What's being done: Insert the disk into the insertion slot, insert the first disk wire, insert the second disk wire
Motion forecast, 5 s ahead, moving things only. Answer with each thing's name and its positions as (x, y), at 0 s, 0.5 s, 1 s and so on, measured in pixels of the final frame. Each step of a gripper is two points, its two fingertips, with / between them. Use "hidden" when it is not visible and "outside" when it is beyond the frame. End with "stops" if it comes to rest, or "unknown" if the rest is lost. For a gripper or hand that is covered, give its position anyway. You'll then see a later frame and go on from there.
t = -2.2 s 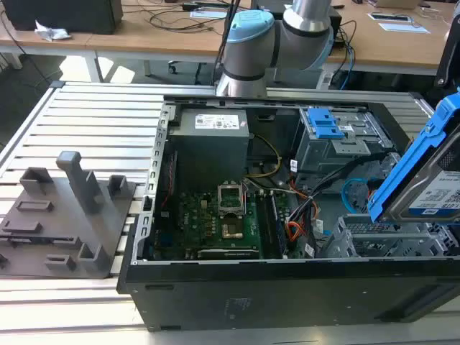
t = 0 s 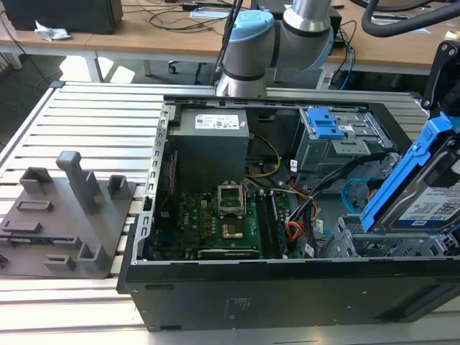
hard disk in blue caddy: (425, 183) (423, 178) (420, 173) (416, 164) (415, 159) (414, 157) (414, 158) (414, 159) (413, 161) (412, 163) (411, 166)
gripper: (422, 160)/(437, 181) (421, 161)/(436, 181) (416, 154)/(430, 173) (409, 144)/(422, 162) (406, 139)/(418, 156) (406, 137)/(419, 154) (406, 138)/(418, 155) (405, 139)/(418, 156) (404, 140)/(417, 157) (403, 143)/(415, 160) (401, 146)/(413, 163)

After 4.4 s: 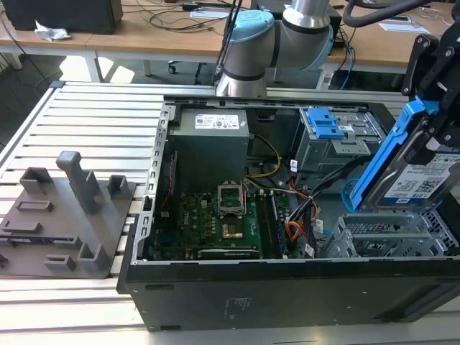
hard disk in blue caddy: (412, 162) (411, 166) (411, 170) (412, 176) (412, 182) (407, 187) (405, 189) (402, 194) (398, 200) (394, 206) (392, 210)
gripper: (403, 142)/(415, 159) (401, 145)/(413, 162) (403, 149)/(415, 167) (405, 158)/(418, 176) (404, 162)/(417, 180) (399, 167)/(412, 185) (397, 170)/(409, 188) (393, 175)/(405, 193) (390, 180)/(401, 198) (385, 187)/(395, 205) (381, 193)/(391, 211)

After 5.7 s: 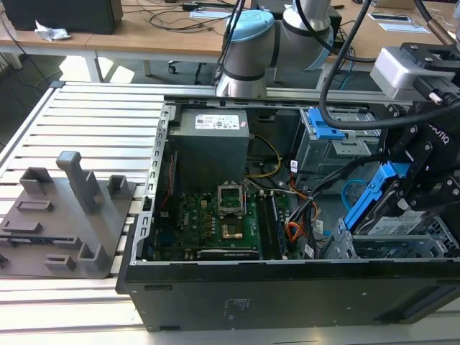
hard disk in blue caddy: (391, 211) (371, 246) stops
gripper: (381, 193)/(391, 211) (380, 191)/(393, 214) (382, 196)/(389, 209) (385, 202)/(386, 203) (385, 202)/(385, 203) (385, 202)/(385, 203) (386, 202)/(386, 203) (401, 202)/(401, 202) (410, 195)/(410, 195) (401, 181)/(401, 181) (393, 168)/(393, 168)

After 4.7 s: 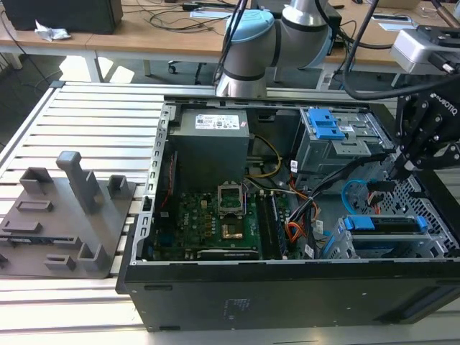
gripper: (397, 174)/(397, 175) (391, 165)/(391, 166) (388, 165)/(388, 165) (389, 168)/(389, 168) (388, 166)/(390, 169) (385, 161)/(394, 174) (385, 162)/(393, 175) (385, 162)/(393, 175) (385, 163)/(393, 176) (384, 165)/(391, 178) (383, 169)/(391, 182)

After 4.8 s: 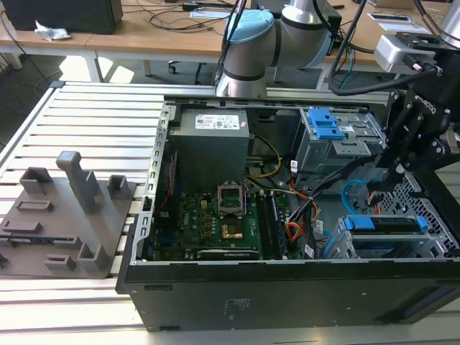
multicolored power wire with black connector: (377, 194) (377, 194) (377, 194) (377, 194) (376, 194) (375, 195) (375, 195) (377, 197) (379, 199) (380, 201) (382, 203)
gripper: (383, 166)/(391, 180) (383, 172)/(391, 185) (382, 178)/(390, 191) (382, 179)/(390, 192) (384, 184)/(387, 187) (384, 184)/(387, 187) (385, 183)/(387, 187) (387, 185)/(389, 189) (390, 191)/(392, 195) (392, 196)/(395, 200) (393, 198)/(395, 202)

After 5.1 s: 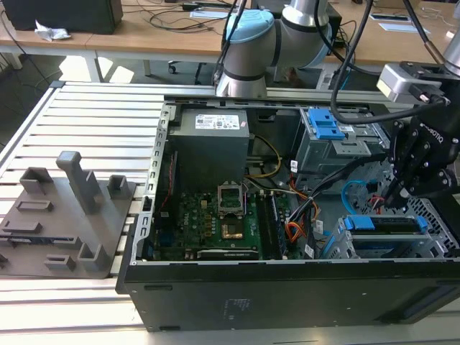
multicolored power wire with black connector: (382, 203) (382, 204) (382, 205) (382, 206) (383, 209) (385, 210) (387, 210) stops
gripper: (393, 198)/(395, 202) (393, 200)/(395, 204) (392, 202)/(394, 206) (391, 204)/(394, 208) (394, 208)/(397, 212) (398, 209)/(400, 214) (400, 211)/(403, 215) (402, 212)/(405, 216) (402, 211)/(405, 215) (403, 212)/(406, 216) (402, 215)/(405, 219)

